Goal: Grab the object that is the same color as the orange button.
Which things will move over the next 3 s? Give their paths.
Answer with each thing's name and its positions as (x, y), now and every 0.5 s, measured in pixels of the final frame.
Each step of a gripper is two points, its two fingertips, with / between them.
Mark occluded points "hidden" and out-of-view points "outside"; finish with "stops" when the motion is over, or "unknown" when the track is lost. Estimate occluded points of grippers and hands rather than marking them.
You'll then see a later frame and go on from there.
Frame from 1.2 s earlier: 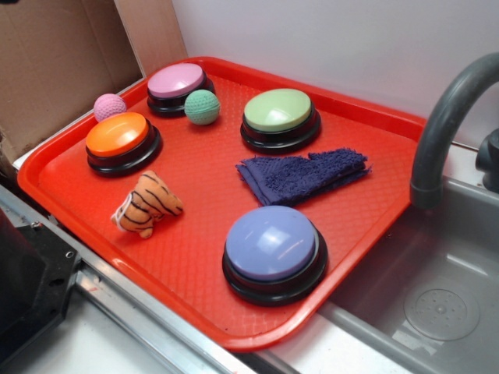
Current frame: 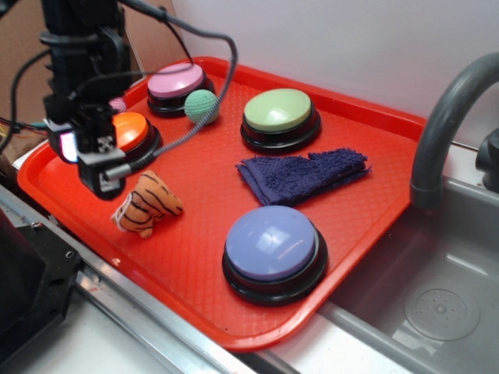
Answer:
orange plush tiger: (147, 205) (147, 205) (147, 205) (147, 205) (138, 184) (103, 112) (53, 19)
robot's right gripper: (79, 164)/(109, 189) (94, 190)/(125, 217) (103, 187)/(134, 214) (115, 220)/(141, 242) (121, 219)/(137, 232) (77, 150)/(93, 159) outside/(5, 1)

